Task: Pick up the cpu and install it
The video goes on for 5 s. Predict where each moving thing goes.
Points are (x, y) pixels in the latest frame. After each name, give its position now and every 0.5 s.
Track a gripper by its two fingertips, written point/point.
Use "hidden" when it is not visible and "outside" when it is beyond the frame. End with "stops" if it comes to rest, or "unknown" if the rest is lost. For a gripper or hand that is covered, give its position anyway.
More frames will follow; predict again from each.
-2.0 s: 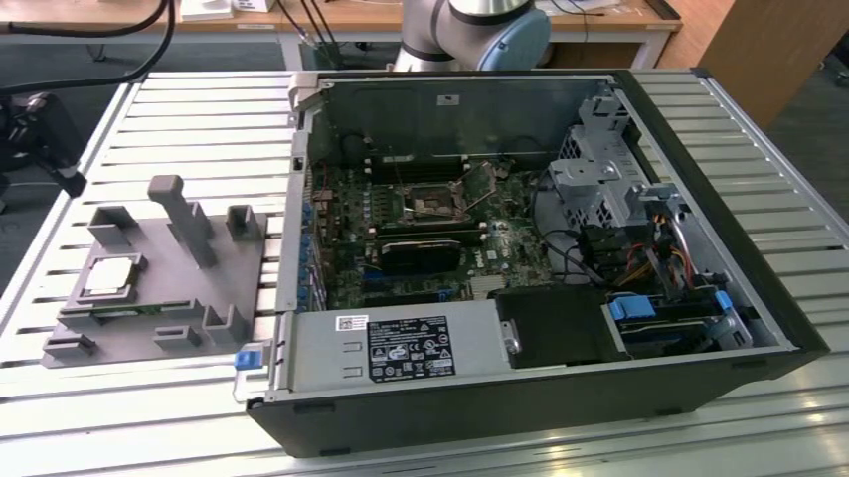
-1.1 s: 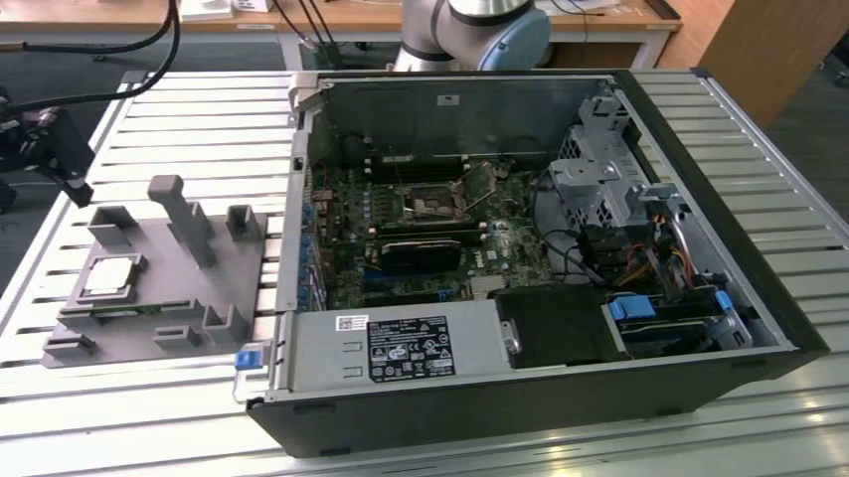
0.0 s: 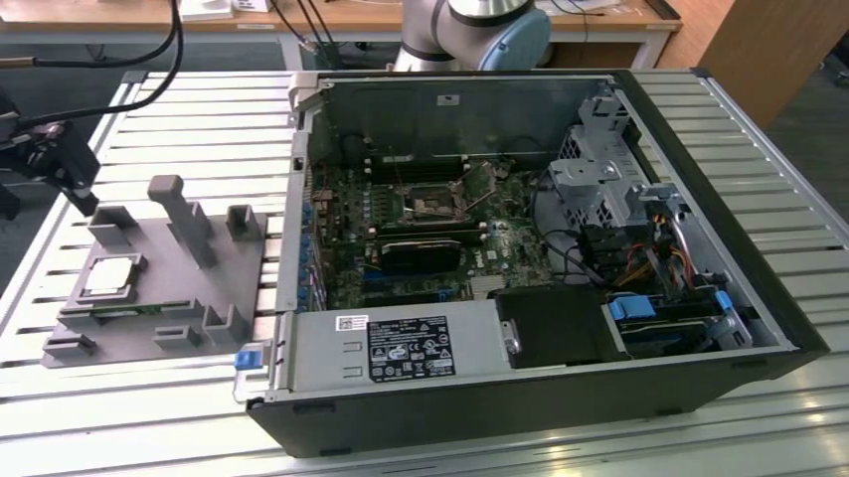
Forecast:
gripper: (90, 220)/(18, 223) (91, 223)/(21, 226) (93, 225)/(23, 228) (96, 228)/(26, 231) (98, 232)/(29, 235) (103, 236)/(35, 239) (109, 238)/(42, 242) (111, 239)/(44, 243) (113, 241)/(46, 244) stops

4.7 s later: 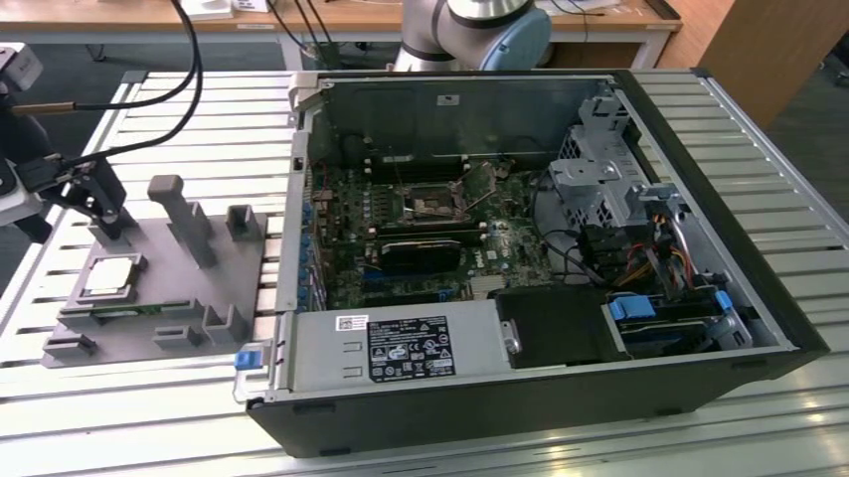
gripper: (115, 243)/(48, 247) (117, 245)/(50, 249) (118, 247)/(52, 250) (118, 247)/(52, 251) (119, 248)/(53, 251) (120, 249)/(54, 253) (121, 250)/(56, 253) (122, 251)/(57, 254) (123, 252)/(58, 255) stops

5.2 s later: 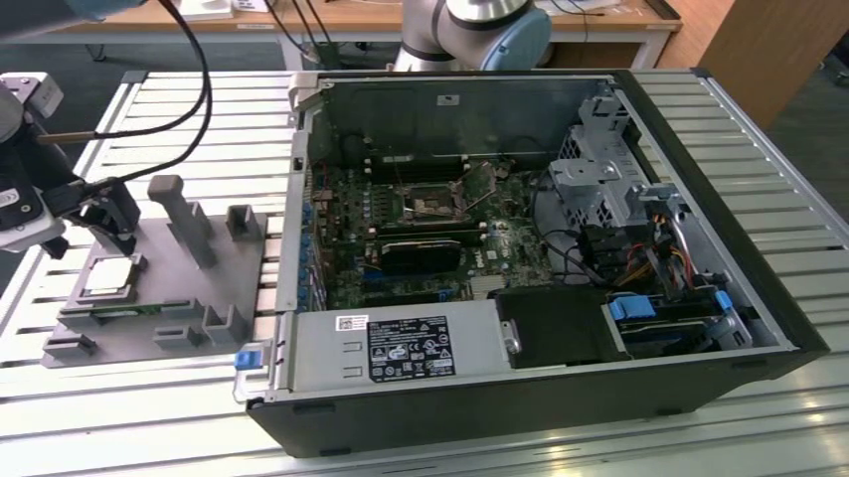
gripper: (128, 258)/(64, 261) (131, 262)/(69, 266) (133, 265)/(71, 268) (136, 268)/(74, 271) (138, 271)/(77, 275) (138, 274)/(77, 278) (138, 277)/(78, 281) (139, 279)/(80, 283) (137, 280)/(84, 285) stops

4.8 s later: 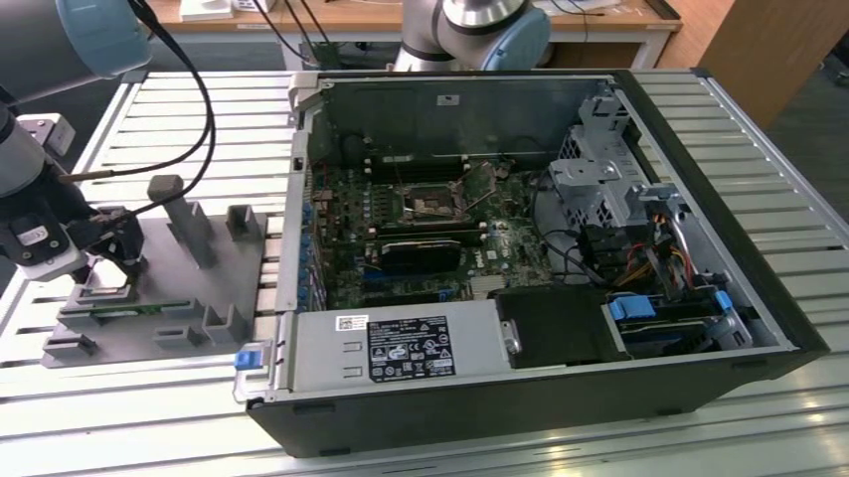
silver square CPU: (109, 276) (109, 276) (109, 276) (109, 276) (108, 275) (107, 275) (107, 275) (106, 274) (100, 268) (95, 263) (90, 258)
gripper: (135, 281)/(83, 286) (132, 282)/(87, 286) (129, 282)/(90, 287) (129, 282)/(90, 287) (130, 282)/(90, 287) (133, 283)/(87, 289) (131, 284)/(91, 289) (129, 283)/(90, 288) (125, 278)/(84, 283) (120, 272)/(79, 277) (116, 268)/(74, 273)

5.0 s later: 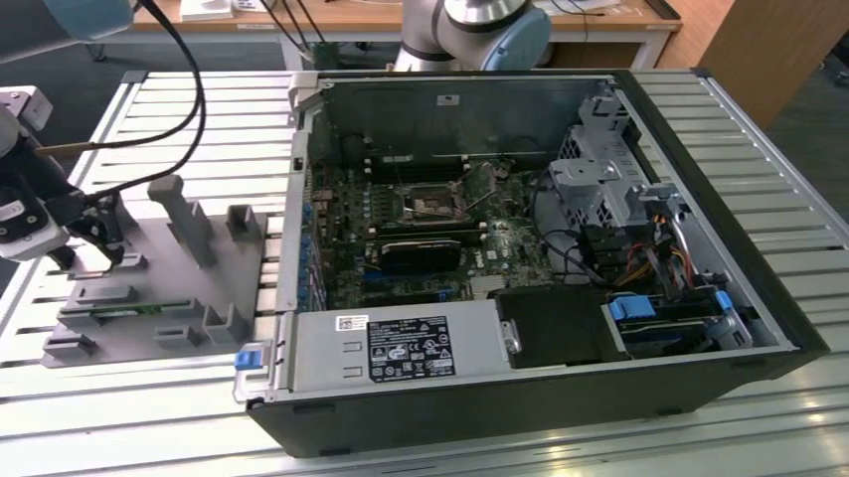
silver square CPU: (90, 258) (88, 256) (86, 253) (84, 250) (83, 249) (81, 248) (78, 245) (76, 243) (74, 241) (71, 238) (68, 235)
gripper: (116, 268)/(74, 273) (114, 265)/(71, 270) (113, 264)/(70, 269) (111, 262)/(68, 267) (109, 260)/(66, 265) (107, 258)/(64, 263) (106, 256)/(62, 261) (104, 254)/(59, 259) (102, 252)/(58, 257) (99, 249)/(54, 254) (97, 246)/(52, 251)

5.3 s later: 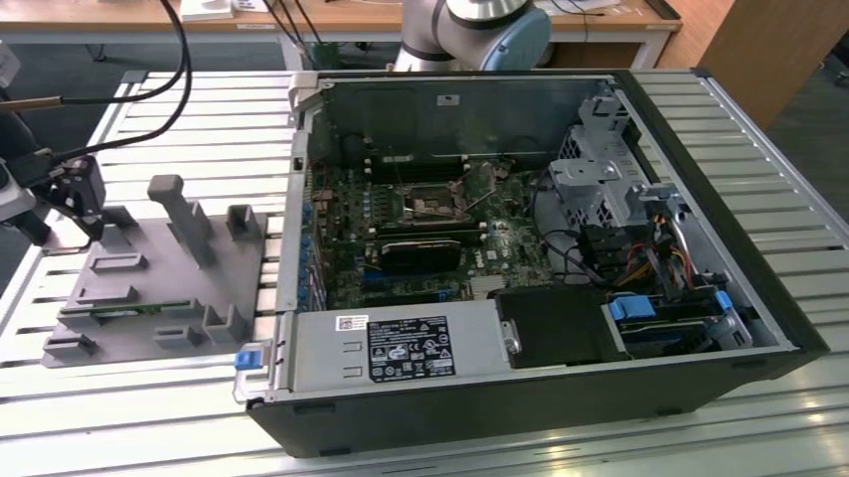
silver square CPU: (66, 233) (64, 231) (63, 230) (62, 229) (59, 226) (55, 222) (51, 218) (47, 214) (42, 208) (38, 203) (34, 199)
gripper: (96, 245)/(50, 250) (94, 243)/(48, 248) (93, 242)/(47, 246) (93, 241)/(47, 246) (92, 240)/(45, 245) (87, 235)/(40, 239) (83, 229)/(35, 234) (79, 224)/(31, 229) (75, 220)/(26, 225) (72, 216)/(22, 221) (68, 212)/(18, 217)

